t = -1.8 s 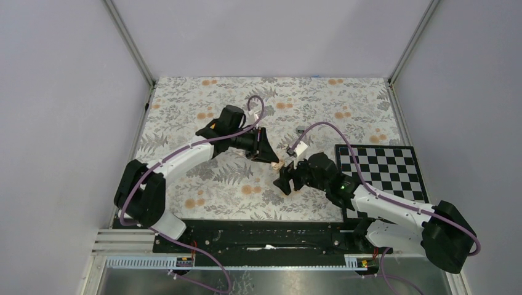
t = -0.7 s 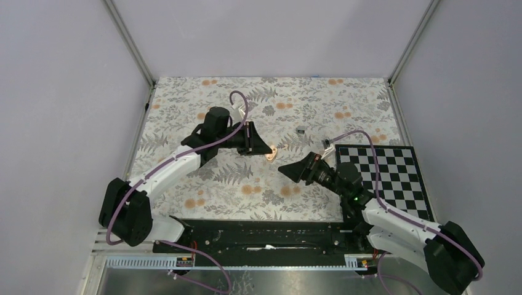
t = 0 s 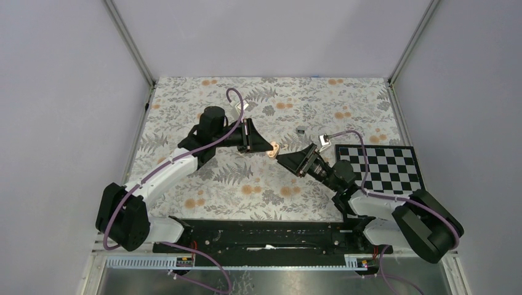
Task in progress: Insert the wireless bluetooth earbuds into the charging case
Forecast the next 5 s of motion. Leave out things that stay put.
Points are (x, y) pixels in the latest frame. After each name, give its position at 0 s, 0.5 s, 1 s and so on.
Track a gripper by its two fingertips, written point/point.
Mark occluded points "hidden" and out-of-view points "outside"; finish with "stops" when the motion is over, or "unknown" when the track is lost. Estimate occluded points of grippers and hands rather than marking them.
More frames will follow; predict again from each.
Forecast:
beige earbud charging case: (273, 150) (272, 150) (272, 150) (273, 150) (275, 151) (275, 151) (275, 151) (274, 152) (274, 152) (264, 150) (245, 152)
robot's left gripper: (271, 148)/(273, 147) (272, 148)/(274, 148) (271, 148)/(273, 147) (272, 148)/(273, 147) (264, 150)/(274, 146) (269, 147)/(274, 144) (269, 147)/(273, 146) (273, 149)/(276, 148) (274, 148)/(275, 148) (265, 146)/(267, 145) (244, 148)/(246, 147)
robot's right gripper: (277, 155)/(278, 159) (276, 149)/(276, 152) (273, 150)/(272, 153) (272, 150)/(271, 152) (274, 149)/(274, 151) (274, 150)/(274, 151) (274, 150)/(274, 152) (273, 151)/(273, 153) (273, 151)/(273, 153) (278, 156)/(279, 161) (283, 138)/(305, 140)

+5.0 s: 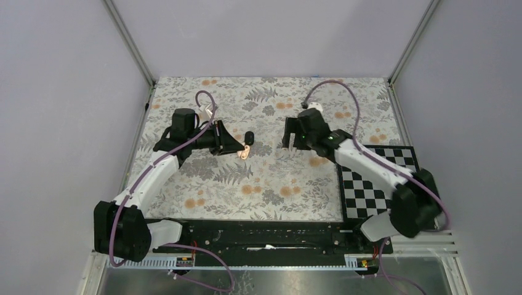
beige earbud charging case: (244, 152) (244, 156) (244, 156) (244, 156) (244, 156) (245, 157) (246, 157) (248, 156) (251, 159) stops
robot's left gripper: (243, 149)/(245, 148) (242, 152)/(244, 150) (243, 152)/(244, 151) (243, 152)/(244, 151) (243, 152)/(244, 151) (243, 153)/(245, 152) (244, 153)/(245, 152) (247, 153)/(248, 151) (251, 156)/(253, 154) stops
robot's right gripper: (284, 141)/(305, 142) (287, 147)/(296, 147) (283, 145)/(290, 145) (284, 145)/(289, 145) (285, 145)/(288, 145) (286, 136)/(289, 136) (280, 141)/(283, 140) (276, 150)/(279, 148) (272, 145)/(275, 143) (269, 151)/(272, 149) (267, 152)/(269, 149)

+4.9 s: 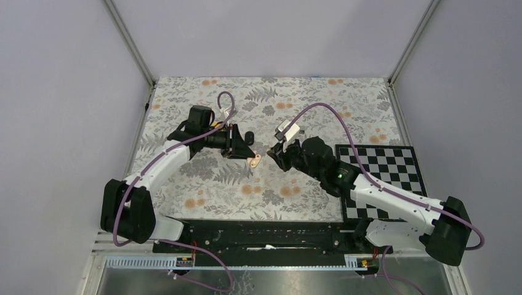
beige earbud charging case: (254, 161) (252, 160) (250, 160) (251, 164) (254, 168) (256, 168) (257, 167) hidden hidden hidden (258, 172)
robot's left gripper: (254, 156)/(255, 155) (254, 157)/(255, 156) (249, 156)/(251, 154) (251, 158)/(252, 157) (255, 165)/(257, 163) (258, 164)/(260, 162) (259, 164)/(261, 163) stops
robot's right gripper: (268, 151)/(270, 149) (266, 151)/(269, 149) (270, 152)/(272, 150) (270, 157)/(272, 154) (268, 159)/(269, 156) (264, 165)/(266, 162) (264, 163)/(265, 160) (263, 163)/(264, 161) (262, 166)/(263, 163) (262, 169)/(263, 166) (262, 171)/(263, 168)

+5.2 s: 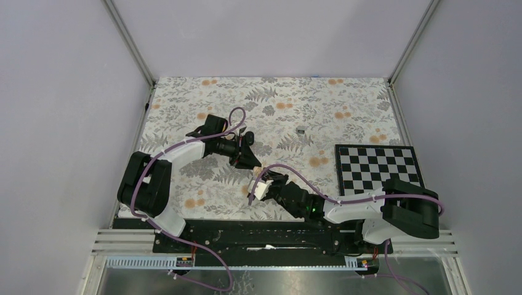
robot's right gripper: (262, 171)/(263, 169) (262, 175)/(266, 167) (260, 178)/(270, 161) (278, 166)/(297, 156) (276, 189)/(291, 189) (274, 189)/(287, 189) (273, 187)/(282, 187) (274, 186)/(283, 186) stops

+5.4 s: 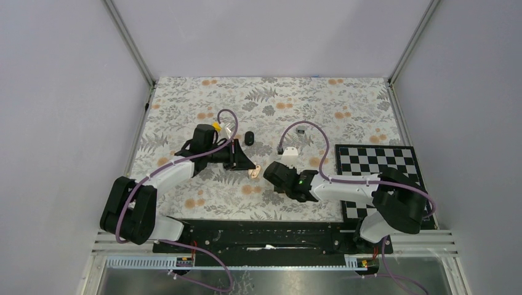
robot's right gripper: (277, 181)/(281, 181) (282, 172)/(286, 173) (281, 175)/(285, 175) (281, 176)/(285, 177) (280, 178)/(284, 178) (280, 175)/(285, 175) (278, 175)/(284, 174) (278, 175)/(281, 174) (291, 168)/(293, 168) (281, 168)/(291, 165) (286, 166)/(296, 163)

